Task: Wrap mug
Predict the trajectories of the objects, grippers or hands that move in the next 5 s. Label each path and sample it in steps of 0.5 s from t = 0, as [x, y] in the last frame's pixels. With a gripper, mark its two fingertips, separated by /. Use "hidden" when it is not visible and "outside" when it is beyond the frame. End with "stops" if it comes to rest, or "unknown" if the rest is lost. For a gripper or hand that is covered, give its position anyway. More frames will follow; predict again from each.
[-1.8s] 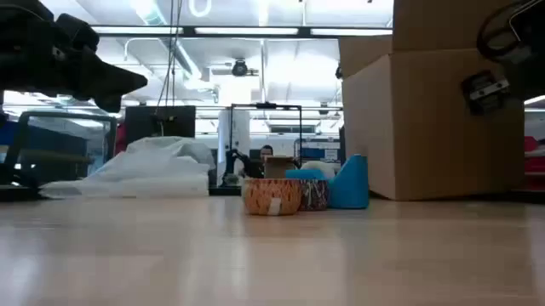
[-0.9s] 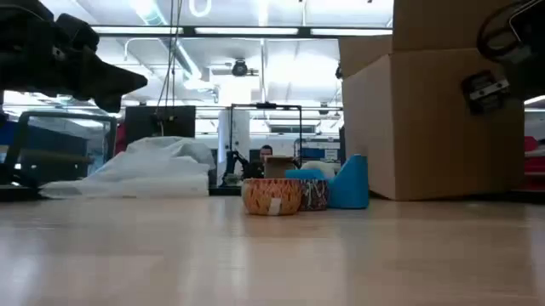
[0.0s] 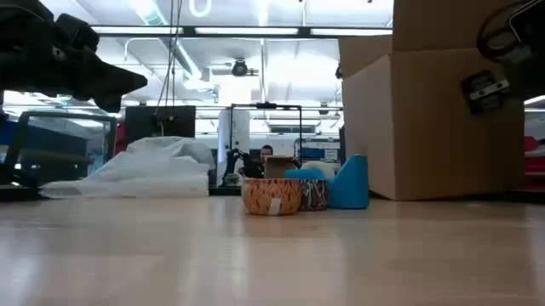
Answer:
left gripper: [146, 82]/[143, 80] [146, 82]/[143, 80] [146, 82]/[143, 80] [146, 82]/[143, 80] [146, 82]/[143, 80] [147, 70]/[144, 68] [149, 70]/[145, 68] [137, 31]/[134, 30] outside [140, 4]/[136, 3] [145, 40]/[142, 38]

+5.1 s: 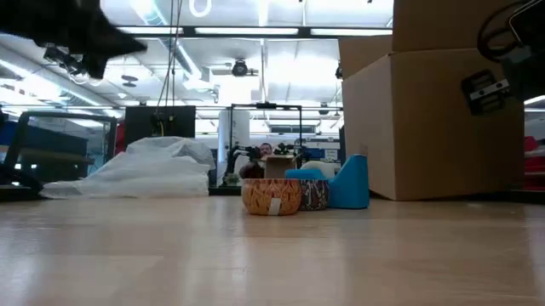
clear bubble wrap sheet: [141, 168] [141, 168] [141, 168] [141, 168] [141, 169] [141, 170] [154, 161] [195, 123] [166, 91] [41, 98] [43, 98]
crumpled bubble wrap pile: [132, 178] [132, 178] [132, 178] [132, 178] [132, 178] [132, 178] [142, 176] [176, 169] [182, 172] [177, 180] [175, 183]
left gripper: [146, 48]/[143, 47] [136, 92]/[134, 88] [144, 117]/[144, 114] [152, 138]/[156, 131] [159, 159]/[176, 141] [155, 169]/[180, 155] [171, 145]/[195, 133] [226, 65]/[231, 62] outside outside outside

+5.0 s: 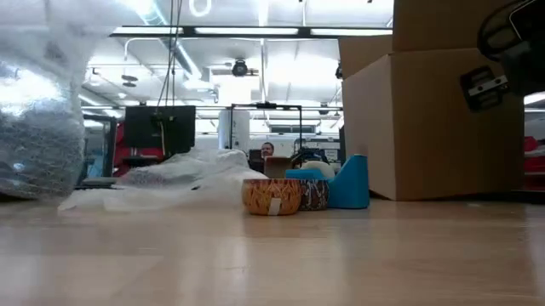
clear bubble wrap sheet: [43, 98] [136, 51] hidden hidden [355, 167] [325, 201] [321, 199] [314, 197] [321, 204] [328, 208] [328, 208]
left gripper: outside outside outside outside [247, 40]/[250, 37] [185, 83]/[189, 81] [134, 61]/[139, 58] [85, 78]/[100, 73] outside outside [158, 81]/[153, 65]

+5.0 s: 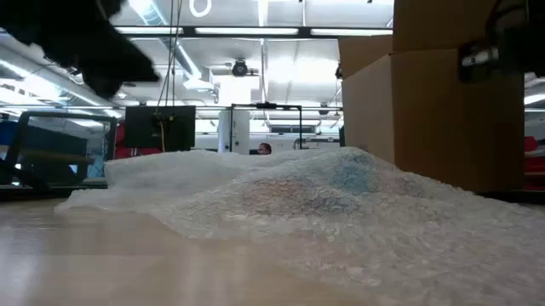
clear bubble wrap sheet: [328, 208] [323, 214] [313, 218] [302, 221] [302, 221] [302, 221] [301, 220] [293, 213] [286, 206] [281, 206] [281, 215]
crumpled bubble wrap pile: [175, 183] [172, 183] [167, 184] [162, 185] hidden hidden hidden hidden hidden hidden hidden
left gripper: [158, 81]/[153, 65] [147, 162]/[162, 151] [127, 219]/[163, 206] [134, 201]/[169, 187] [144, 166]/[165, 153] [150, 140]/[165, 132] [175, 163]/[187, 150] [163, 165]/[178, 153] [150, 167]/[169, 155] [140, 169]/[160, 156] outside
right gripper: outside outside outside outside [502, 49]/[497, 44] [466, 57]/[460, 51] [399, 119]/[392, 114] [374, 138]/[368, 134] [350, 157]/[344, 154] [349, 204]/[341, 201] [372, 176]/[366, 174]

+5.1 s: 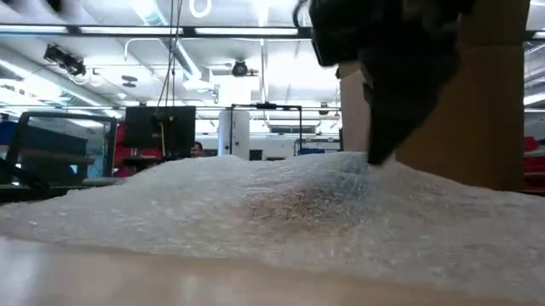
right gripper: [376, 165]/[370, 162] [353, 148]/[345, 144] [366, 144]/[358, 140] [364, 144]/[356, 139] [369, 141]/[360, 136] [362, 142]/[352, 137] [361, 142]/[352, 137] [360, 142]/[351, 137] [359, 141]/[349, 136] [356, 141]/[346, 135] [355, 140]/[345, 135]

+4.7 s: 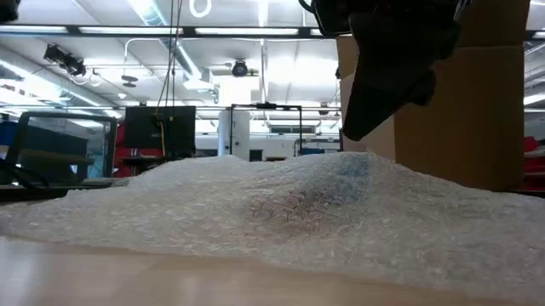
black mug: hidden hidden hidden hidden hidden hidden [143, 13] [251, 38] [339, 92] [344, 132] [343, 144]
left gripper: outside outside outside outside outside outside outside [268, 43]/[283, 30] [290, 72]/[305, 60] [306, 106]/[321, 95] [310, 117]/[325, 107]
right gripper: [355, 140]/[345, 135] [355, 140]/[345, 135] [354, 140]/[344, 135] [353, 140]/[344, 134] [353, 139]/[343, 134] [352, 148]/[343, 143] [349, 193]/[340, 188] outside [393, 47]/[385, 41] [387, 69]/[379, 64] [375, 71]/[368, 65]

